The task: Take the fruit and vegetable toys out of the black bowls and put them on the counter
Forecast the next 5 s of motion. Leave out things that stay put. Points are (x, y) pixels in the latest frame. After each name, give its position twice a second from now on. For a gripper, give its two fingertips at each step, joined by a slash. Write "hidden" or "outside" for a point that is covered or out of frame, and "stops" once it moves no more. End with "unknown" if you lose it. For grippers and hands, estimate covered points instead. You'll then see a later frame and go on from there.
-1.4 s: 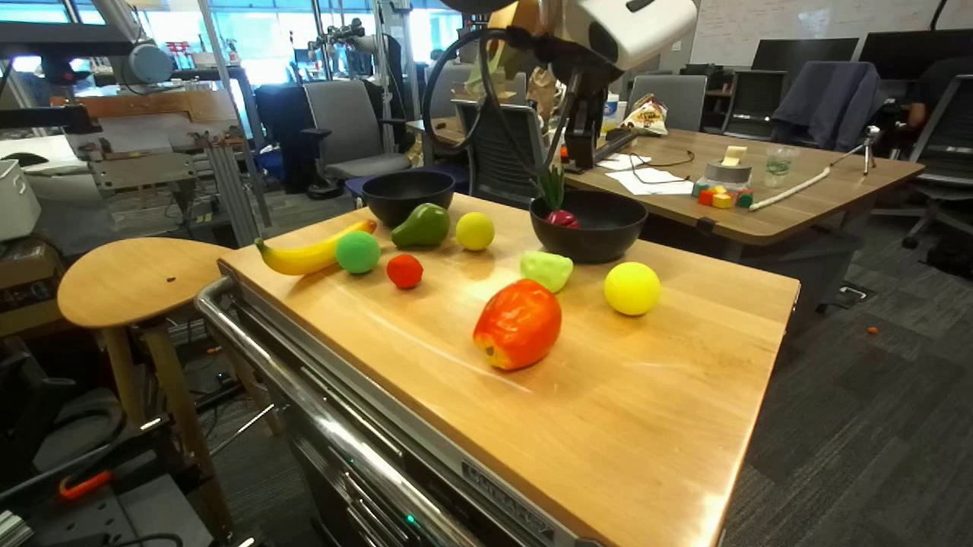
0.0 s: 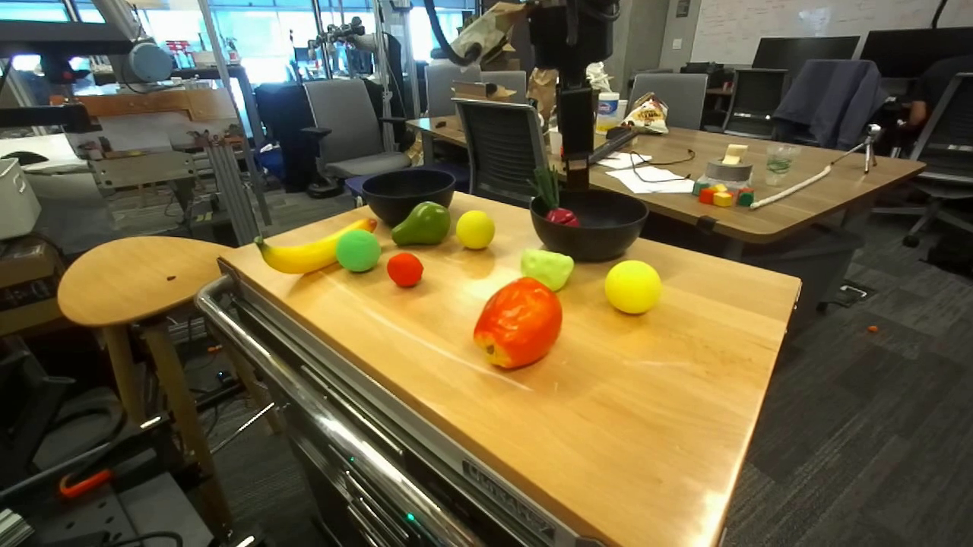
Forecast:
red toy beet with green leaves: (561, 217) (561, 217) (561, 217) (563, 216) (564, 216) (564, 216) (564, 215) (564, 214) (566, 180) (579, 147) (616, 122)
gripper: (580, 191)/(575, 162) (560, 190)/(555, 164) (549, 196)/(544, 172) (551, 204)/(552, 178) (549, 176)/(552, 150) (564, 177)/(569, 151) (577, 194)/(586, 170) (581, 193)/(585, 186) (580, 177)/(581, 176) (598, 95)/(598, 93) (641, 76)/(641, 75)

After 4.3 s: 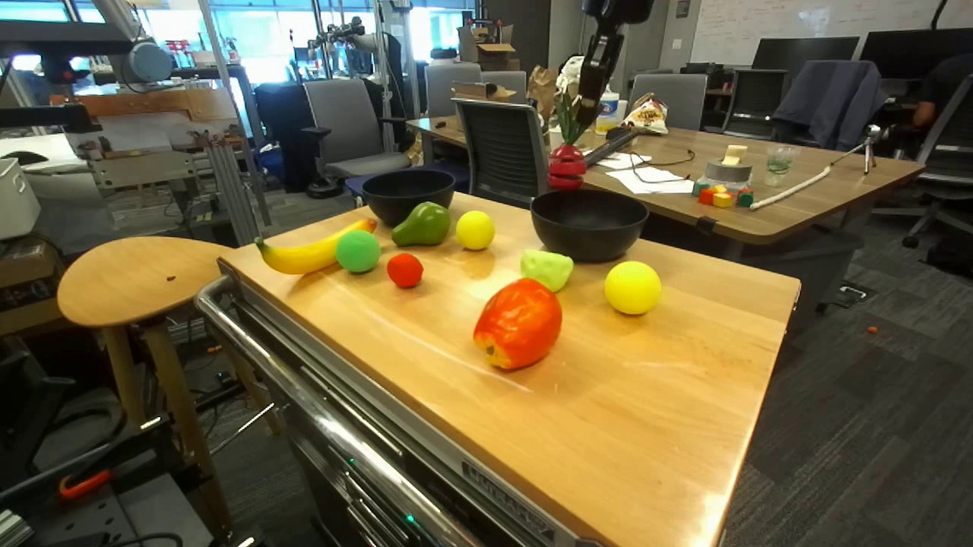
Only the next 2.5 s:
red toy beet with green leaves: (567, 155) (604, 130) (624, 185) (639, 261) (660, 315) (672, 340)
gripper: (586, 125)/(587, 124) (626, 63)/(626, 61) (655, 139)/(655, 137) (660, 215)/(660, 214) (687, 278)/(686, 277) (715, 265)/(706, 257)

